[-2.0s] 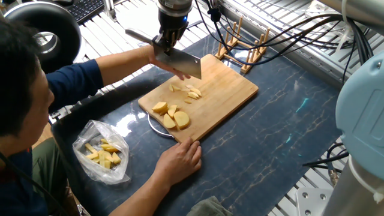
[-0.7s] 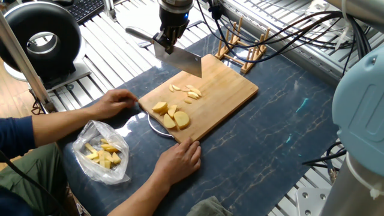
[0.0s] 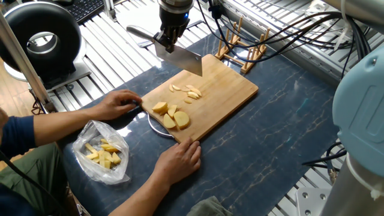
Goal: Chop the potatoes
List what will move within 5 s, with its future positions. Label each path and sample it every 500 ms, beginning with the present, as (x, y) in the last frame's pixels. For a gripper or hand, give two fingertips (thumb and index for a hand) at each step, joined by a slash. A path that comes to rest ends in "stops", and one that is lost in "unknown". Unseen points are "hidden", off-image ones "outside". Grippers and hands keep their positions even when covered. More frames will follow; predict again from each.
potato chunk: (160, 107) (160, 107) (160, 107) (164, 101) (167, 95) (169, 97) (187, 95) (196, 93) (190, 100) (184, 96) (185, 92)
cluster of thin potato slices: (194, 93) (194, 93) (194, 93) (194, 93) (194, 93) (194, 93) (198, 91) (205, 88) stops
hand on the left: (136, 106)/(142, 100) (135, 107)/(141, 101) (135, 108)/(140, 101) (147, 102)/(152, 96) (159, 96)/(164, 90) (166, 98)/(171, 92) (185, 98)/(191, 94) (197, 98)/(203, 89) (187, 103)/(196, 102) (182, 99)/(190, 95) (185, 93)/(191, 87)

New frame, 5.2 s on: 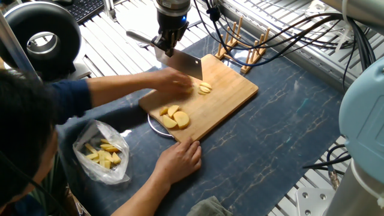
hand on the left: (187, 92)/(193, 85) (186, 97)/(192, 93) (187, 93)/(194, 89) (188, 87)/(196, 81) (184, 93)/(193, 87) (181, 98)/(190, 92) (191, 90)/(197, 82) (197, 84)/(202, 79) (155, 100)/(159, 91) (140, 106)/(143, 95) (143, 107)/(145, 95)

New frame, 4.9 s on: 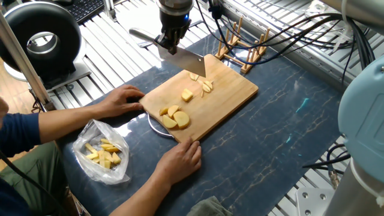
steel cleaver: (176, 57) (179, 65) (181, 69) (182, 71) (185, 74) (187, 77) (188, 80) (189, 82) stops
hand on the left: (143, 107)/(145, 95) (143, 107)/(145, 95) (143, 107)/(145, 95) (143, 107)/(145, 95) (133, 83)/(131, 68) (92, 93)/(143, 107) (133, 103)/(142, 94) (140, 107)/(145, 97) stops
gripper: (171, 53)/(172, 53) (174, 60)/(174, 60) (177, 64)/(177, 64) (177, 66)/(178, 66) (180, 69)/(180, 68) (182, 71)/(183, 71) (183, 74)/(183, 74) (185, 75)/(185, 75) (187, 76)/(187, 76) stops

